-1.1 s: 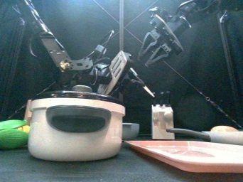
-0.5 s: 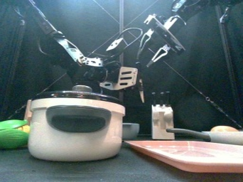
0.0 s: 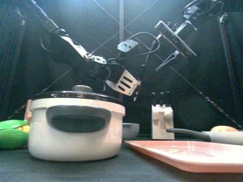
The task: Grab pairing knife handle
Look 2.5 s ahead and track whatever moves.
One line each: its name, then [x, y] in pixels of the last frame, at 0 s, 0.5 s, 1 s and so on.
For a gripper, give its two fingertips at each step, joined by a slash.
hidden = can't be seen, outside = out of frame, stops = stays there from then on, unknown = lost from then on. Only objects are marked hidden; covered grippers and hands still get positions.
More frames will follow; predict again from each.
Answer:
left gripper: [139, 90]/[137, 89] [136, 91]/[135, 89] [135, 87]/[133, 86] [134, 85]/[132, 83] [134, 85]/[133, 84] [134, 87]/[133, 85]
right gripper: [146, 61]/[156, 71] [148, 63]/[158, 74] [144, 65]/[153, 74] [141, 66]/[149, 74] [141, 68]/[148, 74] [143, 71]/[146, 75]

